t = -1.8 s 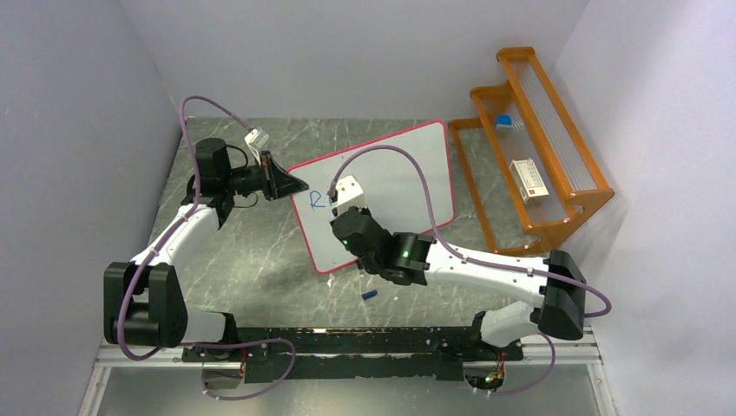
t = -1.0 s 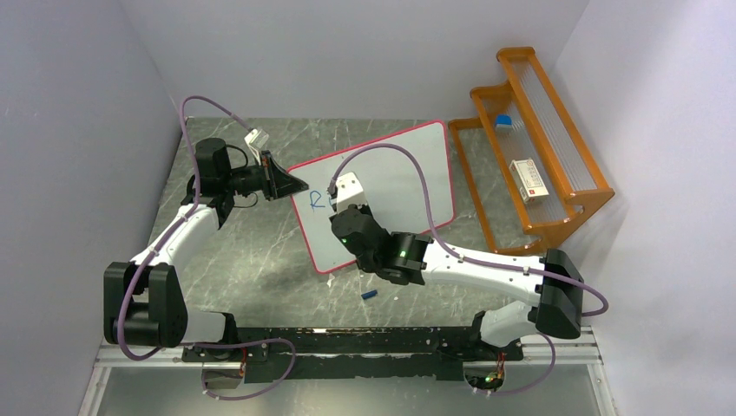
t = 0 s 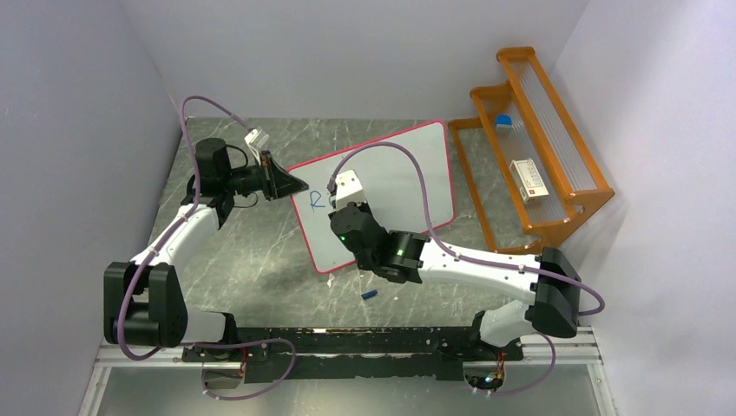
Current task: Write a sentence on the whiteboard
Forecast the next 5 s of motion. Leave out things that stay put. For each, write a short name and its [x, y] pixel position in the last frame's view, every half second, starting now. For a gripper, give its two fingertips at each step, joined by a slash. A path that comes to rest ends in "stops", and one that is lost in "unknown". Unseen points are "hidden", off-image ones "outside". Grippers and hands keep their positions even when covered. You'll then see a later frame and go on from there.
white marker pen: [335, 216] [333, 216] [333, 217] [334, 220] [336, 222] [340, 221] [354, 211] stops

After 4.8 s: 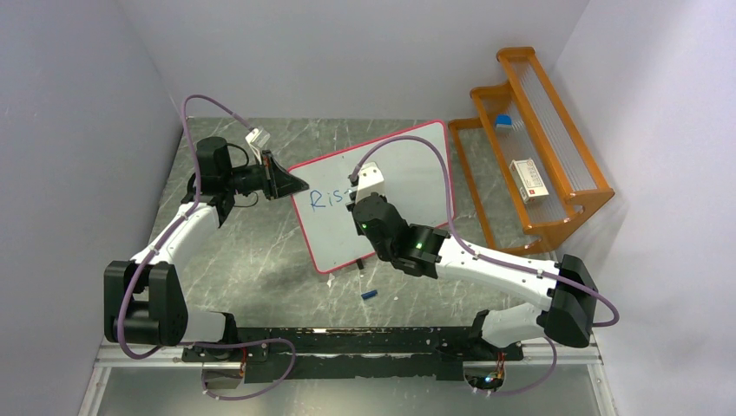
white marker pen: [353, 207] [352, 207] [350, 207] [351, 210] [354, 214] [361, 212] [365, 211] [365, 210] [365, 210] [367, 208] [372, 205]
robot's right gripper: [358, 203]/[360, 202] [356, 202]/[357, 201] [354, 203]/[356, 202] [354, 206]/[356, 206] [360, 211]/[362, 210] [367, 210]/[369, 209] [369, 207]/[371, 206] [369, 206]/[370, 206] [369, 206]/[371, 206] [369, 211]/[371, 210] [384, 201]/[386, 200]

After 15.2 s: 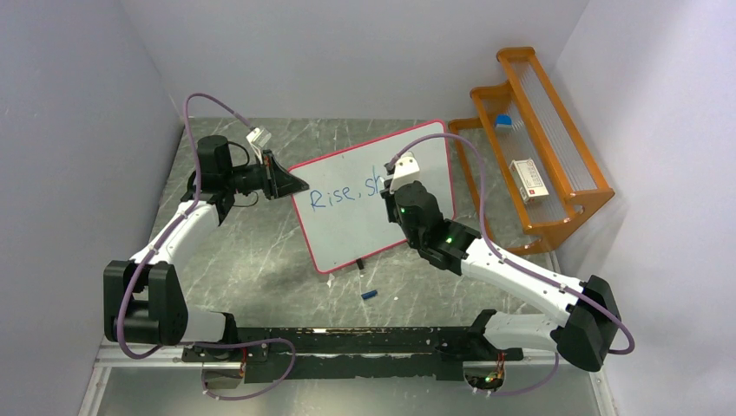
white marker pen: [388, 194] [390, 195] [391, 199] [392, 202] [398, 197] [402, 192] stops

